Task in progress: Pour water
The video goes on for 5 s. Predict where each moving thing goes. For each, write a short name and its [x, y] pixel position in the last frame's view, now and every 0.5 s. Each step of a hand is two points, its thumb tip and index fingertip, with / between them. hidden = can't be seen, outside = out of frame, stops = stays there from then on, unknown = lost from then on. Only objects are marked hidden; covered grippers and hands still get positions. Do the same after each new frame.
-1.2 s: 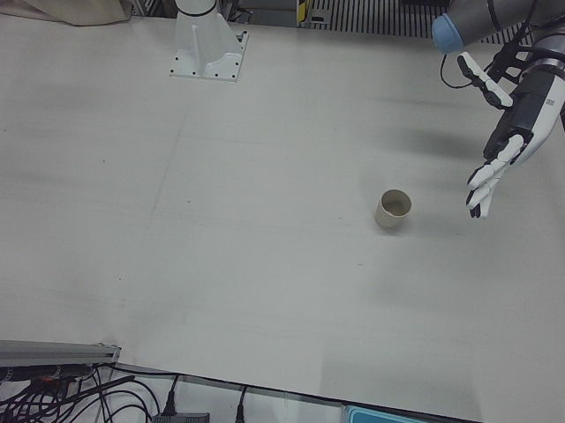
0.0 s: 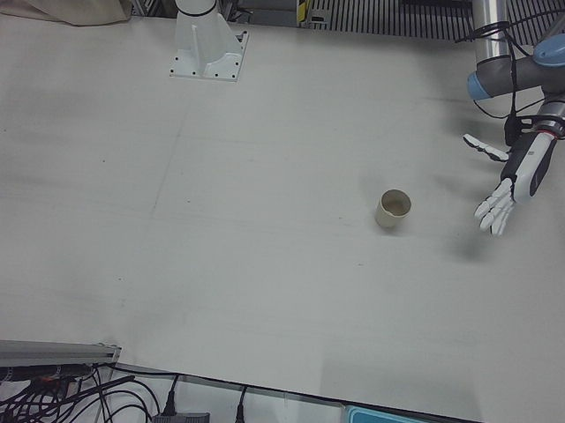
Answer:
beige cup: [393, 208] [393, 208] [392, 208] [391, 207] [389, 207] [390, 208] [391, 209] [390, 210] [381, 209] stops
white five-fingered robot hand: [465, 137]/[476, 215] [445, 150]/[448, 225] [425, 161]/[422, 233] [406, 167]/[399, 238] [387, 172]/[375, 242] [384, 176]/[375, 235] [382, 179]/[375, 227] [378, 183]/[374, 219] [365, 191]/[363, 217] stops

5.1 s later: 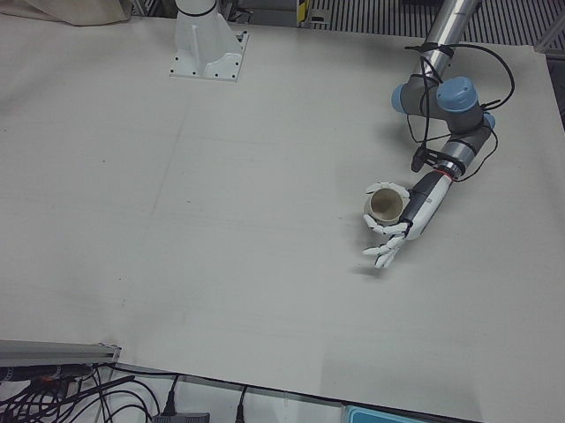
beige cup: [384, 207] [384, 206] [385, 206] [380, 203] [346, 188] [306, 175] [249, 168] [192, 162] [165, 161] [296, 186] [380, 200]
white five-fingered robot hand: [366, 190]/[365, 216] [366, 190]/[365, 215] [366, 189]/[365, 215] [362, 186]/[359, 212] [329, 170]/[325, 197] [292, 156]/[284, 185] [239, 149]/[228, 181] [186, 142]/[171, 178] [161, 140]/[144, 177] [283, 166]/[275, 197] [361, 181]/[359, 208]

